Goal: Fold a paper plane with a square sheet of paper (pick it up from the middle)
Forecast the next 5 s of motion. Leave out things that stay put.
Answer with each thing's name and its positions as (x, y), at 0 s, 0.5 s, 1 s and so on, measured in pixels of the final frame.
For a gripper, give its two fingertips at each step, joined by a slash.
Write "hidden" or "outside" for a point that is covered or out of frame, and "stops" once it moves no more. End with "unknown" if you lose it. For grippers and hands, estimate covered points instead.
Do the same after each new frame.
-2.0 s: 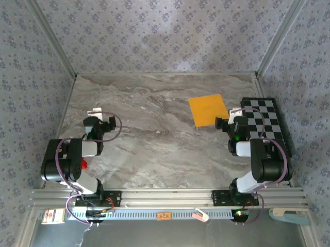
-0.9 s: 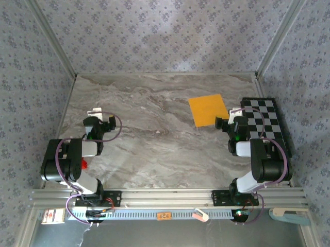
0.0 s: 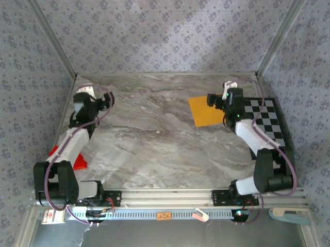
orange paper sheet: (208, 110) (208, 110) (208, 110) (188, 115) (159, 129) (159, 129) (157, 135) (156, 137) stops
robot's left gripper: (91, 98)/(109, 94) (107, 108)/(120, 101) (110, 107)/(122, 99) (114, 111)/(126, 101) (123, 115)/(133, 105) (137, 127)/(147, 117) (138, 130)/(148, 120) (139, 134)/(154, 128) (146, 131)/(164, 131) (148, 137)/(162, 137) (149, 137)/(162, 137)
robot's right gripper: (212, 95)/(230, 96) (201, 100)/(217, 105) (201, 104)/(216, 110) (180, 109)/(195, 116) (155, 118)/(167, 125) (161, 112)/(173, 116) (163, 117)/(175, 122) (167, 110)/(180, 119) (189, 107)/(204, 115) stops

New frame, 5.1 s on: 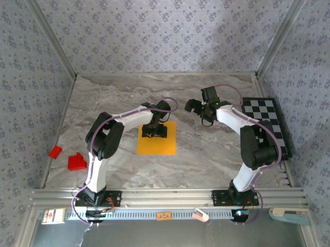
orange paper sheet: (157, 137) (156, 137) (160, 137) (166, 127) (165, 129) (164, 131) (163, 131) (161, 131) (159, 131) stops
robot's left gripper: (149, 137)/(162, 137) (149, 137)/(161, 137) (156, 134)/(161, 134) (164, 122)/(167, 121) (158, 130)/(161, 129) (156, 131)/(159, 130) (149, 133)/(159, 129) (148, 131)/(160, 128) (149, 134)/(156, 132) stops
robot's right gripper: (189, 108)/(204, 115) (189, 108)/(204, 115) (188, 107)/(202, 114) (183, 110)/(192, 116) (174, 126)/(176, 127) (169, 130)/(171, 131) (170, 130)/(171, 131) (167, 129)/(168, 130) (169, 128)/(170, 128) (171, 126)/(173, 126) (173, 124)/(174, 125)

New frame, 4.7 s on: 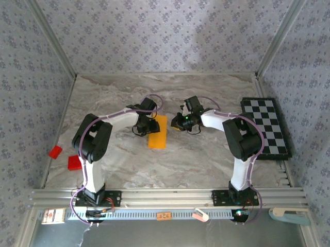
robot's left gripper: (149, 134)/(157, 132) (149, 134)/(157, 132) (149, 134)/(157, 133) (149, 135)/(157, 133) (149, 135)/(157, 133) (149, 135)/(157, 134) (149, 134)/(157, 133) (141, 125)/(149, 121) (156, 127)/(159, 125) (154, 131)/(157, 130) (154, 133)/(157, 131)
robot's right gripper: (172, 126)/(173, 127) (173, 124)/(174, 125) (173, 125)/(174, 125) (171, 126)/(172, 127) (166, 129)/(168, 129) (162, 128)/(163, 129) (164, 131)/(165, 131) stops

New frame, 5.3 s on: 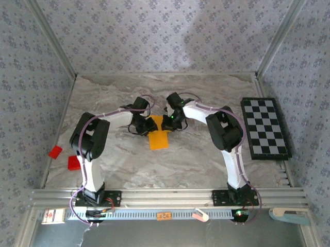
robot's left gripper: (154, 133)/(156, 132) (154, 133)/(156, 131) (149, 135)/(152, 133) (152, 128)/(155, 126) (152, 130)/(154, 128) (147, 126)/(149, 125) (153, 126)/(154, 125) (149, 124)/(150, 123) (155, 121)/(156, 121) (150, 120)/(151, 119) (147, 116)/(148, 115)

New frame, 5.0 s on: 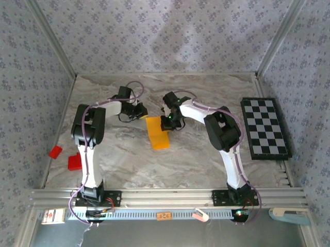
robot's left gripper: (147, 115)/(148, 115) (145, 112)/(146, 112) (153, 124)/(154, 123) (159, 133)/(160, 133) (156, 140)/(157, 140) (157, 137)/(158, 137) (159, 144)/(159, 144) (154, 150)/(155, 150) (150, 135)/(151, 135) (150, 124)/(151, 123) (150, 125)/(150, 125)
robot's right gripper: (165, 132)/(166, 132) (164, 131)/(165, 131) (167, 129)/(167, 129) (167, 129)/(168, 129) (167, 129)/(168, 129) (167, 129)/(168, 129) (167, 129)/(168, 129) (167, 129)/(168, 129) (167, 129)/(168, 129) (167, 128)/(167, 128) (160, 123)/(161, 123)

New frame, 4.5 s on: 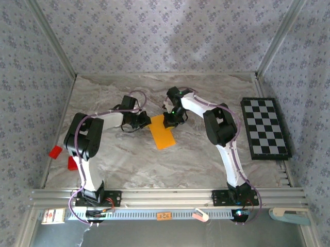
robot's left gripper: (151, 124)/(151, 123) (150, 125)/(150, 125) (150, 125)/(150, 125) (150, 125)/(150, 125) (149, 125)/(149, 125) (150, 125)/(150, 125) (151, 119)/(153, 118) (153, 126)/(157, 123) (155, 127)/(158, 124) stops
robot's right gripper: (167, 128)/(167, 128) (160, 123)/(162, 123) (153, 130)/(153, 130) (154, 135)/(154, 135) (157, 143)/(157, 143) (161, 149)/(161, 149) (169, 126)/(173, 127) (170, 128)/(176, 130) (171, 133)/(177, 136) (170, 137)/(176, 139) (169, 138)/(174, 140)

